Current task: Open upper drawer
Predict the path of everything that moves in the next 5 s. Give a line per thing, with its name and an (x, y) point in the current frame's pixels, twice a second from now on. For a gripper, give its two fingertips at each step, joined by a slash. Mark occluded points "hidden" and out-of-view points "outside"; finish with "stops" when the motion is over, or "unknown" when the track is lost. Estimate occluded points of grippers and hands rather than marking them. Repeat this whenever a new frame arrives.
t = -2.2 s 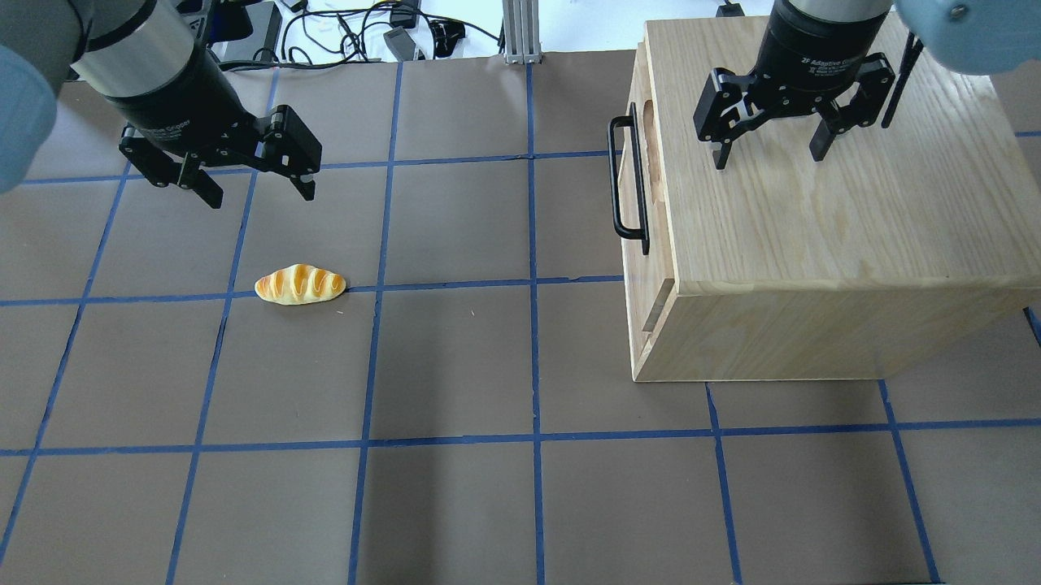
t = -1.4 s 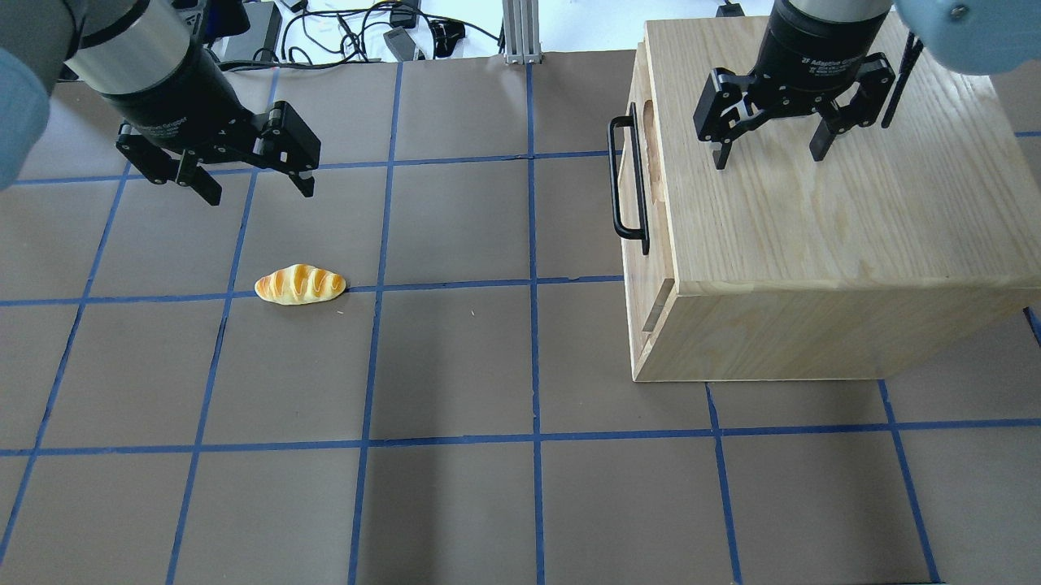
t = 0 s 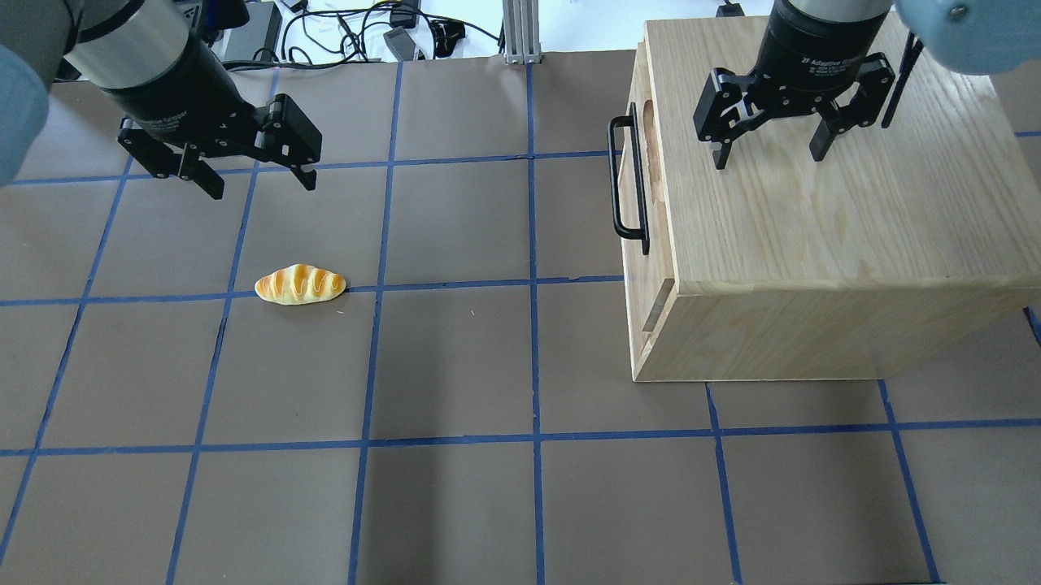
robot's left gripper: (225, 192)/(310, 184) (254, 176)/(335, 164) (286, 163)/(365, 148) (332, 154)/(411, 137) (405, 150)/(481, 128) (481, 165)/(554, 144) (531, 179)/(602, 156) (546, 187)/(616, 164) (549, 191)/(618, 169) (554, 195)/(624, 174) (561, 200)/(630, 180)

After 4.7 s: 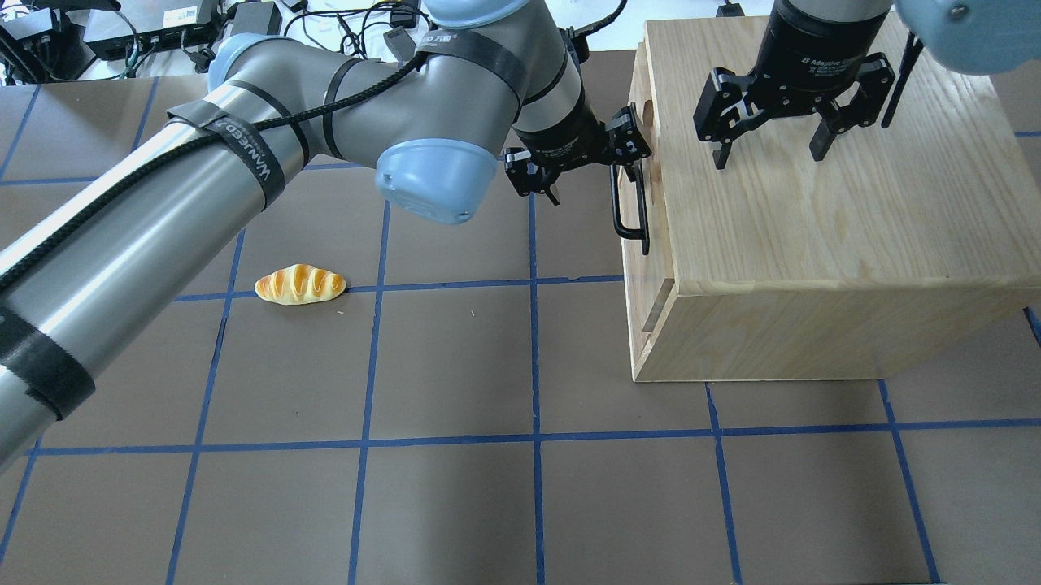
wooden upper drawer with black handle: (774, 188) (774, 188) (774, 188) (773, 188) (768, 188) (753, 188) (740, 188) (722, 188) (707, 188) (697, 188) (688, 188)
robot's left gripper: (559, 198)/(629, 177) (561, 202)/(630, 182) (558, 198)/(626, 179) (551, 196)/(618, 179) (546, 192)/(614, 174) (530, 187)/(597, 169) (514, 187)/(581, 170) (497, 186)/(563, 169) (485, 185)/(551, 168) (478, 188)/(544, 170) (467, 190)/(533, 173)

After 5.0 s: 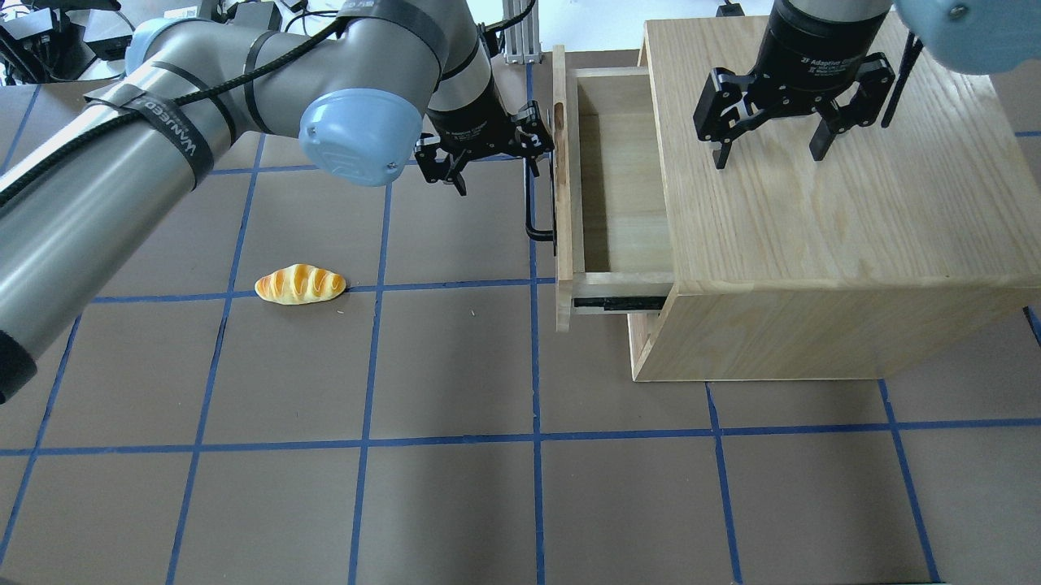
wooden upper drawer with black handle: (688, 188) (685, 188) (685, 188) (685, 188) (685, 188) (680, 188) (668, 188) (661, 188) (656, 188) (648, 188) (637, 188)
robot's left gripper: (467, 190)/(533, 173) (463, 189)/(529, 172) (462, 184)/(529, 168) (461, 184)/(529, 168) (460, 185)/(528, 170) (457, 188)/(525, 173) (444, 186)/(512, 174) (436, 183)/(503, 173) (432, 185)/(500, 174) (426, 185)/(493, 175) (418, 183)/(485, 173)

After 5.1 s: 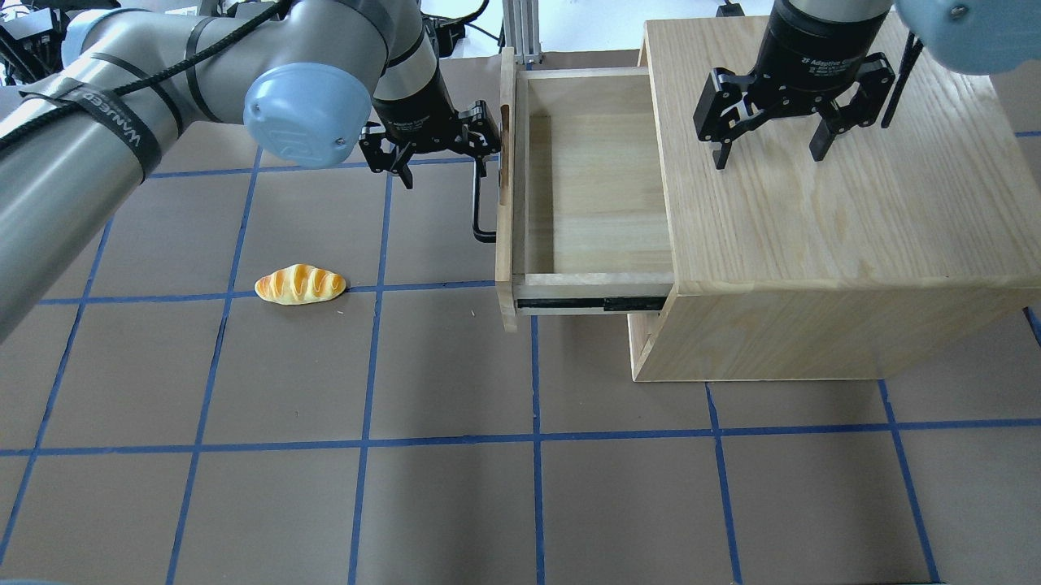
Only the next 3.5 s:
robot's left gripper: (413, 183)/(480, 172) (404, 179)/(471, 170) (401, 182)/(469, 172) (396, 182)/(467, 170) (343, 166)/(417, 154) (262, 152)/(338, 143) (231, 164)/(310, 158) (219, 169)/(299, 164)

